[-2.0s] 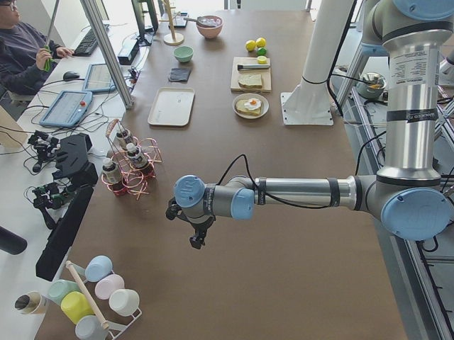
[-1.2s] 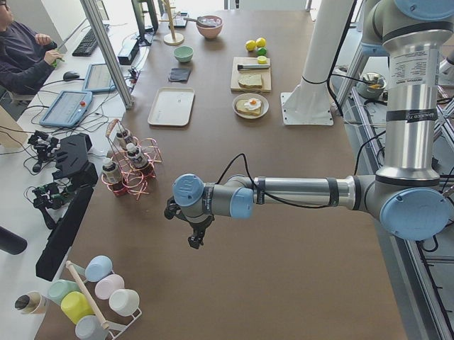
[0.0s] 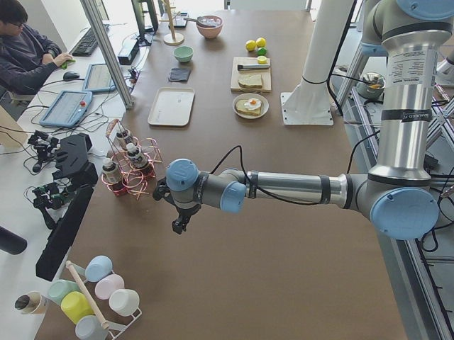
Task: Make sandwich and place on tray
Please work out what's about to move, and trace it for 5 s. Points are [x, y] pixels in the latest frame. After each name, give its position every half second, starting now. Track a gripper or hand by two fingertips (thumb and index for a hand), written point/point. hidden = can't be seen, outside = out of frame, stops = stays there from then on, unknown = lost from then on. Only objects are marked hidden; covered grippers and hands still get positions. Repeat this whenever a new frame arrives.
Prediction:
hand on the left: [68, 55]/[74, 59] [63, 55]/[68, 59] [57, 55]/[62, 59] [52, 55]/[57, 59] stops
robot's left gripper: [184, 228]/[198, 208] [173, 197]/[187, 178] [180, 155]/[192, 139] [202, 128]/[208, 113] [214, 118]/[220, 103] [218, 116]/[223, 101] stops
robot's right gripper: [229, 7]/[228, 1] [222, 6]/outside [221, 16]/[221, 10] [223, 36]/[225, 31] [237, 54]/[238, 49] [250, 67]/[250, 62] [259, 74]/[258, 70] [258, 77]/[257, 74] [253, 77]/[252, 73] stops

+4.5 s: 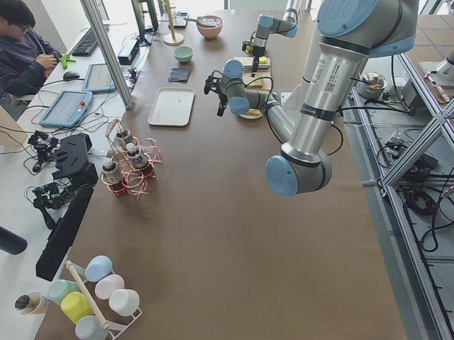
plain bread slice: [250, 81] [250, 81] [250, 81] [250, 79] [251, 77] [252, 81] [252, 90] [252, 97] [251, 99] stops
robot's right gripper: [252, 78]/[252, 74] [253, 79]/[253, 75] [254, 80]/[254, 77] [255, 79]/[255, 78] [256, 74]/[256, 74] [256, 79]/[256, 78] [254, 91]/[254, 90] [253, 97]/[253, 96] [253, 99]/[253, 99] [253, 99]/[253, 98] [249, 94]/[251, 88]

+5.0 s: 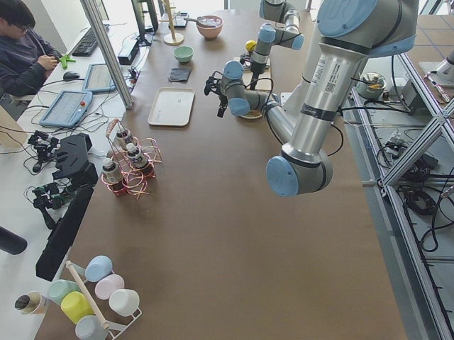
plain bread slice: [250, 103] [250, 103] [250, 103] [250, 103] [250, 103] [250, 103] [250, 103] [250, 103] [250, 102] [239, 101] [222, 99]
round white plate: [250, 106] [250, 106] [250, 106] [250, 106] [250, 106] [250, 106] [250, 106] [250, 106] [250, 105] [239, 104] [222, 101]
bread slice with fried egg: [249, 106] hidden hidden hidden hidden [249, 106] [249, 106] [249, 106] [249, 106] [238, 104] [221, 102]
robot's left gripper: [220, 116]/[226, 102] [222, 116]/[227, 101] [231, 119]/[234, 104] [242, 121]/[242, 107] [249, 123]/[249, 109] [248, 123]/[248, 109] [247, 123]/[247, 114] [250, 124]/[250, 115] [251, 120]/[251, 118] [248, 117]/[248, 117] [235, 113]/[235, 112]
robot's right gripper: [250, 95]/[251, 90] [235, 75]/[237, 68] [224, 49]/[224, 41] [222, 31]/[222, 23] [221, 26]/[221, 19] [222, 25]/[222, 17] [222, 25]/[222, 17] [222, 25]/[222, 17] [223, 24]/[223, 17] [224, 22]/[224, 15] [225, 14]/[225, 7]

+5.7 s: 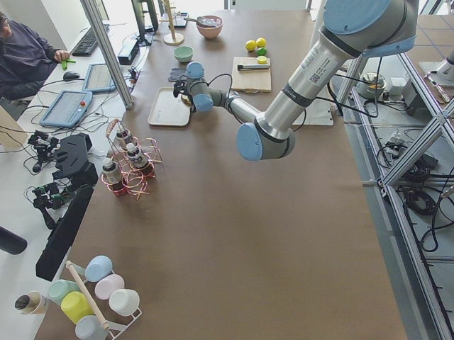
plain bread slice: [196, 96] [180, 95] [172, 96] stops
round white plate: [196, 98] [180, 97] [172, 97] [174, 101] stops
bread slice with fried egg: [196, 99] [180, 98] [172, 99] stops
hand on the right: [59, 60]/[65, 59] [59, 60]/[65, 59] [59, 60]/[65, 59] [59, 60]/[65, 59] [59, 60]/[65, 59] [59, 60]/[65, 59] [59, 60]/[65, 59] [59, 60]/[65, 59] [59, 60]/[65, 59] [59, 60]/[65, 59] [68, 48]/[74, 46]
robot's left gripper: [196, 111]/[196, 111] [171, 108]/[172, 108] [169, 106]/[169, 106] [167, 110]/[170, 101] [174, 115]/[180, 101] [182, 132]/[189, 115] [176, 179]/[188, 159] [176, 225]/[192, 204] [199, 261]/[214, 237] [204, 266]/[215, 240] [207, 271]/[217, 244]

